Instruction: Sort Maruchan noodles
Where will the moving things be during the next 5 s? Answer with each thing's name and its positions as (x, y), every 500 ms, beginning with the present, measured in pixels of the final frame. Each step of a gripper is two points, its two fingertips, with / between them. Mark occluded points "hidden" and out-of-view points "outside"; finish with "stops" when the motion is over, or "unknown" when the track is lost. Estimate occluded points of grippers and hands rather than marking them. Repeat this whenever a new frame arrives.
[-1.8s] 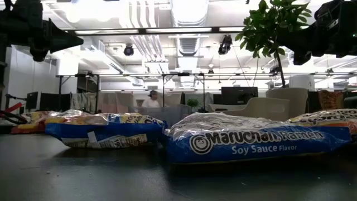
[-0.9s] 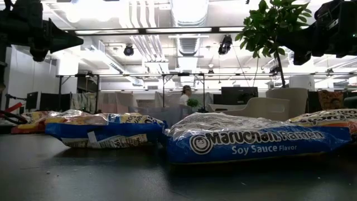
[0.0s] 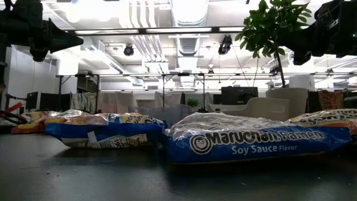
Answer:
left gripper: (83, 42)/(83, 40) (83, 42)/(83, 40) (83, 42)/(83, 40) (83, 40)/(83, 38) (83, 39)/(83, 37) (85, 35)/(85, 33) (95, 24)/(95, 22) (106, 18)/(106, 16) (108, 38)/(109, 37) (86, 87)/(91, 86) (73, 95)/(90, 93)
right gripper: (276, 39)/(276, 41) (276, 39)/(276, 41) (276, 39)/(276, 41) (275, 39)/(275, 41) (275, 38)/(275, 41) (275, 34)/(275, 36) (279, 16)/(279, 18) (278, 4)/(279, 6) (263, 18)/(263, 21) (261, 29)/(261, 32) (261, 31)/(261, 33)

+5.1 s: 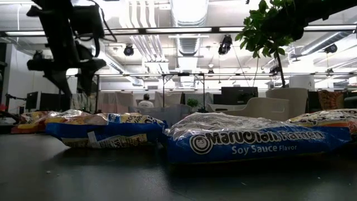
red ramen packet: (74, 120) (74, 120) (73, 121) (70, 119) (69, 118) (69, 118) (69, 118) (69, 118) (69, 119) (74, 117) (90, 97)
left gripper: (70, 97)/(88, 95) (65, 110)/(86, 108) (61, 122)/(84, 119) (69, 123)/(76, 122) (105, 87)/(107, 86) (87, 91)/(95, 91) (79, 91)/(94, 91) (70, 100)/(91, 99) (63, 116)/(86, 114) (66, 119)/(84, 116) (85, 97)/(94, 95)

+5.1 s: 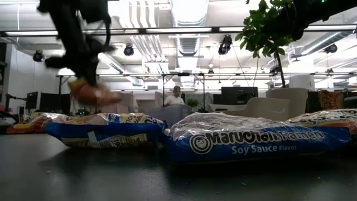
red ramen packet: (94, 93) (70, 18) (2, 42) (1, 61) (1, 67) hidden (0, 79) (0, 80) hidden hidden hidden
left gripper: (89, 93)/(96, 90) (65, 11)/(74, 9) outside outside outside outside outside outside outside outside outside

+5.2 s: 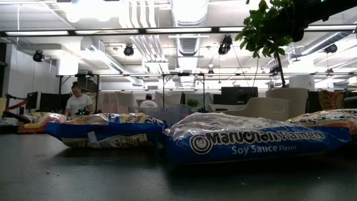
left gripper: outside outside outside (113, 39)/(114, 36) (134, 27)/(135, 25) (143, 30)/(144, 27) (151, 45)/(153, 42) (160, 64)/(162, 61) (179, 78)/(180, 75) (200, 91)/(201, 88) (219, 103)/(220, 100)
right gripper: (261, 31)/(261, 33) (259, 32)/(260, 34) (251, 43)/(252, 45) (237, 49)/(238, 52) (229, 41)/(230, 43) (224, 44)/(225, 46) (220, 47)/(223, 50) (233, 61)/(237, 64) (251, 77)/(255, 80) (267, 91)/(274, 95) (273, 92)/(289, 105)

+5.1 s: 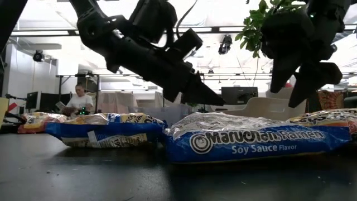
blue ramen packet: hidden hidden (228, 118) (228, 118) (223, 115) (219, 112) (213, 107) (202, 97) (199, 69) (212, 54) (230, 66)
left gripper: (223, 105)/(224, 102) (215, 122)/(217, 120) (200, 130)/(202, 127) (200, 130)/(202, 127) (198, 121)/(200, 118) (195, 112)/(198, 109) (187, 96)/(189, 94) (157, 53)/(158, 51) (139, 26)/(140, 23) (136, 20)/(137, 17) (139, 25)/(140, 23)
right gripper: (274, 92)/(292, 107) (268, 100)/(287, 118) (243, 92)/(263, 114) (227, 98)/(250, 118) (224, 98)/(239, 112) (220, 98)/(229, 105) (215, 95)/(218, 98) (204, 80)/(206, 83) (202, 51)/(204, 53) (214, 39)/(215, 41) (227, 54)/(229, 56)

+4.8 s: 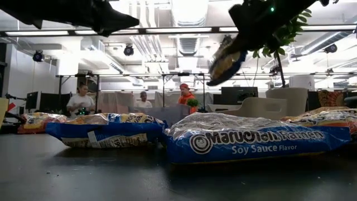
blue ramen packet: (227, 64) (235, 71) (252, 78) (257, 91) (259, 93) (263, 100) stops
left gripper: (138, 24)/(139, 21) (140, 27)/(141, 24) (140, 28)/(141, 26) (129, 13)/(129, 11) (126, 13)/(127, 10) (127, 15)/(128, 13) (129, 18)/(129, 15) (130, 20)/(130, 17) (129, 24)/(130, 21) (128, 32)/(129, 29) (129, 39)/(131, 36)
right gripper: (224, 51)/(226, 53) (232, 59)/(235, 61) (248, 74)/(251, 74) (253, 88)/(257, 88) (255, 91)/(258, 91) (256, 99)/(259, 99) (255, 99)/(262, 99) (253, 96)/(263, 96) (253, 81)/(265, 82) (251, 57)/(256, 57) (221, 26)/(223, 28)

